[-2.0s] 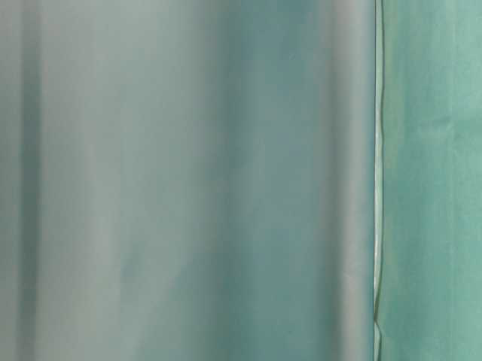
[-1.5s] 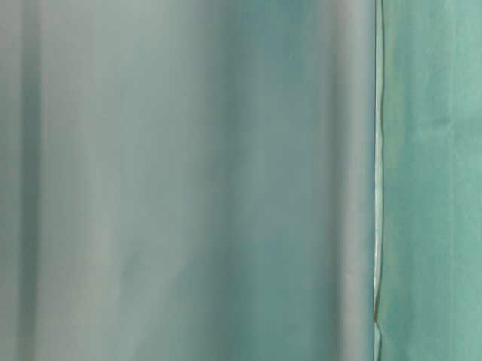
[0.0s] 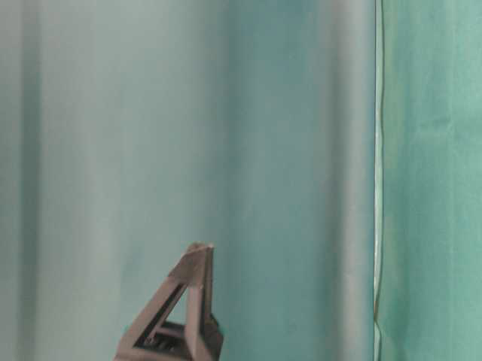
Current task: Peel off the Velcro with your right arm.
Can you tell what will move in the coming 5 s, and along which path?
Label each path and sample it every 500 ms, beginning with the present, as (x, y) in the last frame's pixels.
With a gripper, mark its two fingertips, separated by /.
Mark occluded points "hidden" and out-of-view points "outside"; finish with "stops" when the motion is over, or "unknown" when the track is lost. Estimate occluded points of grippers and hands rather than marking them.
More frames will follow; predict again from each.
left gripper: (209, 247)/(197, 244) (264, 231)/(253, 227) (319, 216)/(309, 210) (371, 202)/(363, 195) (414, 194)/(409, 191) (457, 185)/(455, 187) (480, 180)/(480, 183) (480, 179)/(480, 179) (455, 182)/(454, 180) (391, 190)/(387, 186) (326, 197)/(320, 192)

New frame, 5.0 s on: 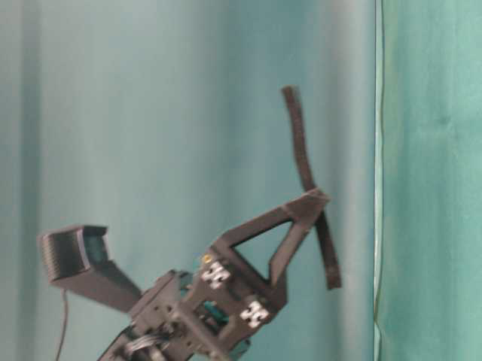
black Velcro strap: (310, 187) (257, 202) (232, 222) (226, 226) (228, 228) (230, 229) (231, 231) (231, 231) (230, 232) (230, 232) (233, 235)
left gripper: (326, 197)/(320, 192) (269, 205)/(271, 208) (238, 220)/(246, 226) (231, 224)/(239, 229) (233, 225)/(242, 231) (236, 226)/(244, 232) (237, 227)/(245, 233) (236, 227)/(244, 233) (236, 227)/(244, 233) (236, 227)/(245, 233) (240, 229)/(249, 235)
right gripper: outside (146, 15)/(190, 0) (160, 62)/(206, 48) (169, 95)/(216, 85) (179, 117)/(229, 109) (187, 134)/(239, 127) (191, 141)/(242, 135) (194, 145)/(247, 139) (194, 151)/(249, 145) (194, 158)/(250, 151) (195, 159)/(245, 153)

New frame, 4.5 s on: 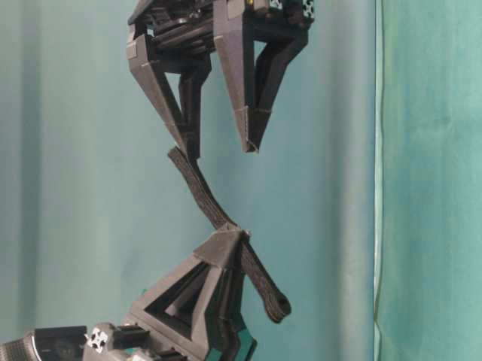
black Velcro strap: (230, 232) (233, 235) (237, 237) (239, 238) (241, 238) (244, 238) (243, 238) (238, 235) (230, 226) (227, 225) (221, 229)
left gripper: (236, 227)/(245, 233) (240, 229)/(249, 235) (245, 232)/(254, 238) (247, 233)/(256, 239) (249, 234)/(258, 240) (249, 234)/(258, 240) (248, 233)/(256, 239) (242, 229)/(251, 235) (230, 226)/(239, 232) (222, 225)/(231, 230) (217, 228)/(226, 232)
right gripper: (194, 158)/(250, 151) (195, 159)/(245, 153) (197, 161)/(227, 158) (200, 161)/(215, 159) (209, 164)/(216, 163) (223, 172)/(231, 171) (232, 186)/(240, 185) (248, 205)/(256, 202) (257, 217)/(265, 214) (268, 226)/(276, 223) (270, 228)/(278, 225)

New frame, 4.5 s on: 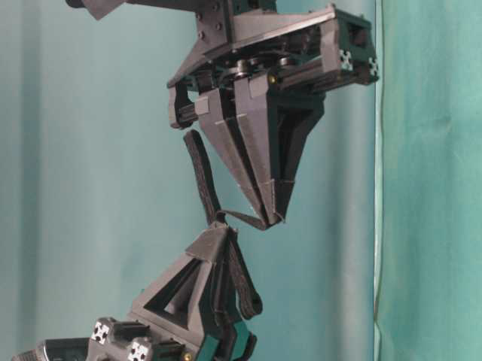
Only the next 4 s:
black Velcro strap: (227, 225) (221, 229) (216, 233) (212, 237) (210, 241) (211, 250) (211, 260) (212, 276) (213, 293)
left gripper: (222, 225)/(231, 230) (217, 228)/(226, 232) (211, 230)/(220, 234) (206, 233)/(215, 237) (202, 237)/(212, 241) (202, 246)/(213, 250) (204, 259)/(214, 263) (205, 282)/(215, 286) (209, 303)/(218, 307)
right gripper: (268, 226)/(276, 223) (270, 228)/(278, 225) (271, 230)/(280, 227) (275, 231)/(283, 228) (280, 232)/(288, 228) (285, 229)/(303, 223) (274, 213)/(327, 200) (256, 172)/(313, 157) (245, 148)/(297, 134)

